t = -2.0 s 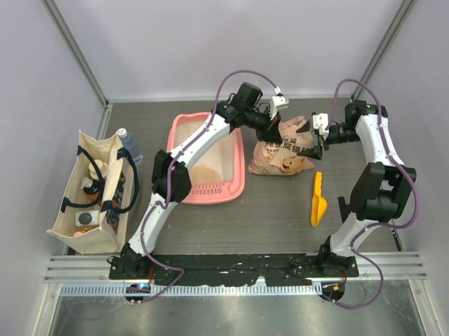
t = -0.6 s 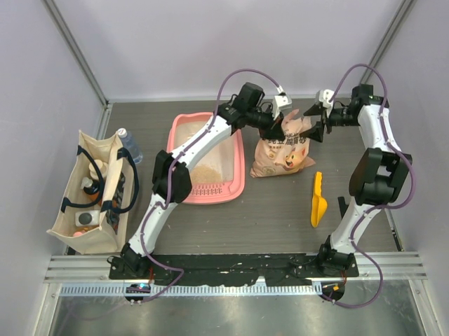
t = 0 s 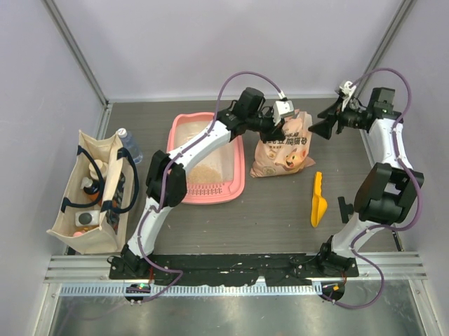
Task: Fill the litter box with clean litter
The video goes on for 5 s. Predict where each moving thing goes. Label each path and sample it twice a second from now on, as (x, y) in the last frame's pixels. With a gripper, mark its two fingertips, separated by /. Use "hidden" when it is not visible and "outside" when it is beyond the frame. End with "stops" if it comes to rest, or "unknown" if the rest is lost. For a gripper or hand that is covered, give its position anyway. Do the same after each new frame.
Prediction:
robot's left gripper: (286, 138)/(286, 139) (286, 137)/(286, 137) (289, 128)/(292, 139) (304, 133)/(305, 147) (302, 134)/(303, 150) (299, 129)/(300, 148) (301, 135)/(301, 150) (301, 140)/(299, 152) (298, 146)/(298, 147) (299, 145)/(299, 146) (300, 143)/(300, 144)
robot's right gripper: (308, 129)/(317, 116) (298, 131)/(301, 124) (297, 136)/(298, 133) (298, 135)/(298, 134) (298, 142)/(298, 141) (299, 141)/(299, 141) (296, 145)/(296, 145) (296, 146)/(296, 145) (295, 142)/(298, 136) (304, 143)/(307, 127) (299, 152)/(299, 136)

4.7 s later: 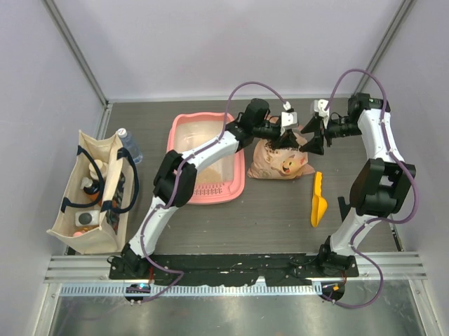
peach cat litter bag: (280, 152) (280, 152) (281, 151) (280, 151) (281, 149) (284, 145) (285, 144) (288, 144) (288, 143) (289, 143) (292, 142)
robot's left gripper: (300, 144)/(300, 146) (300, 143)/(300, 144) (299, 139)/(299, 140) (297, 137)/(298, 138) (293, 127)/(297, 133) (269, 127)/(272, 141) (249, 109)/(260, 120) (265, 126)/(271, 134) (263, 134)/(268, 140) (269, 131)/(272, 134) (263, 132)/(264, 132)
robot's right gripper: (300, 149)/(301, 133) (297, 152)/(297, 139) (295, 147)/(295, 133) (292, 142)/(292, 131) (292, 135)/(292, 135) (301, 137)/(301, 136) (302, 137)/(302, 137) (305, 136)/(305, 136) (305, 136)/(305, 136) (306, 136)/(306, 136) (310, 135)/(310, 135)

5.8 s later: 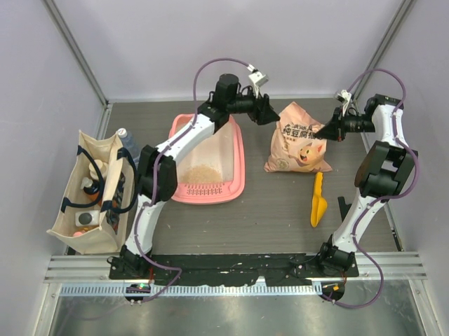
peach cat litter bag: (298, 141) (297, 141) (293, 142) (293, 142) (293, 143) (292, 147) (292, 144) stops
yellow plastic scoop: (319, 202) (319, 202) (319, 202) (319, 202) (319, 202) (321, 210) (329, 211) (335, 207) stops
robot's left gripper: (272, 109)/(279, 117) (280, 124)/(283, 127) (278, 130)/(278, 130) (263, 111)/(269, 127) (285, 129)/(277, 152) (282, 124)/(278, 147) (268, 107)/(277, 126) (267, 108)/(278, 110) (277, 128)/(280, 128) (271, 129)/(274, 127) (271, 125)/(274, 124)
robot's right gripper: (314, 135)/(314, 135) (314, 135)/(314, 135) (312, 136)/(312, 136) (311, 136)/(311, 136) (309, 137)/(309, 137) (306, 142)/(306, 142) (308, 138)/(308, 138) (309, 133)/(309, 133) (309, 133)/(309, 133) (306, 131)/(306, 131) (300, 137)/(302, 127)

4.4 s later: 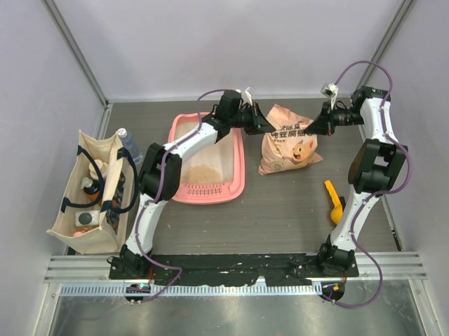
robot's left gripper: (273, 129)/(274, 129) (270, 125)/(273, 124) (272, 126)/(274, 126) (275, 129)/(278, 129) (274, 130)/(277, 132) (275, 129)/(275, 129) (259, 126)/(260, 126) (275, 101)/(285, 107) (266, 117)/(278, 120) (270, 118)/(279, 120) (273, 122)/(278, 123)
robot's right gripper: (306, 131)/(306, 131) (301, 136)/(302, 129) (298, 141)/(299, 127) (298, 134)/(298, 133) (299, 132)/(299, 132) (300, 130)/(300, 130) (303, 128)/(303, 128) (314, 122)/(322, 113) (315, 124)/(322, 119) (303, 133)/(309, 126) (301, 130)/(304, 126)

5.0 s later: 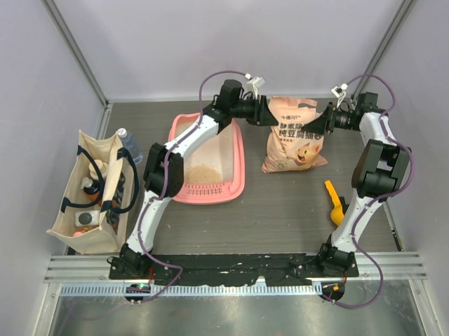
peach cat litter bag: (295, 135) (294, 134) (291, 136) (289, 138) (287, 138) (289, 134) (289, 135) (288, 141) (287, 149) stops
robot's left gripper: (274, 122)/(278, 123) (276, 123)/(276, 123) (270, 126)/(270, 125) (266, 129)/(266, 128) (266, 127)/(267, 126) (260, 114)/(266, 109) (269, 116)/(273, 114) (268, 122)/(268, 122) (263, 138)/(267, 132) (253, 101)/(265, 102) (288, 124)/(287, 143)
robot's right gripper: (302, 128)/(304, 125) (302, 127)/(302, 127) (301, 127)/(301, 129) (297, 134)/(297, 137) (298, 130)/(298, 133) (298, 118)/(298, 124) (295, 119)/(296, 125) (294, 128)/(294, 128) (298, 139)/(298, 139) stops

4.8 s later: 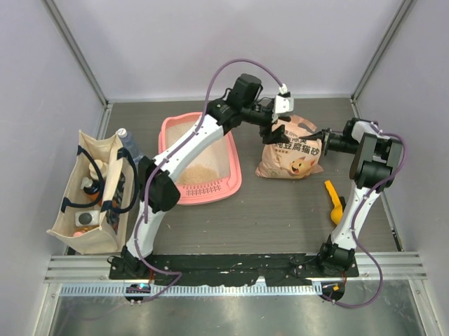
peach cat litter bag: (290, 149) (290, 148) (288, 148) (288, 149) (288, 148) (289, 146) (290, 143) (288, 146) (286, 149) (282, 153) (278, 156)
robot's left gripper: (289, 120)/(289, 140) (285, 136)/(283, 150) (288, 140)/(287, 146) (288, 143)/(287, 144) (289, 142)/(289, 144) (305, 143)/(305, 151) (303, 136)/(303, 137) (302, 139)/(302, 140) (299, 143)/(299, 144) (293, 149)/(293, 149) (290, 151)/(290, 152)
robot's right gripper: (298, 140)/(298, 140) (297, 142)/(297, 142) (294, 141)/(294, 141) (294, 136)/(293, 141) (300, 127)/(297, 144) (299, 130)/(296, 144) (305, 113)/(306, 131) (324, 124)/(329, 123) (307, 135)/(310, 121) (299, 148)/(300, 130) (296, 157)/(295, 142)

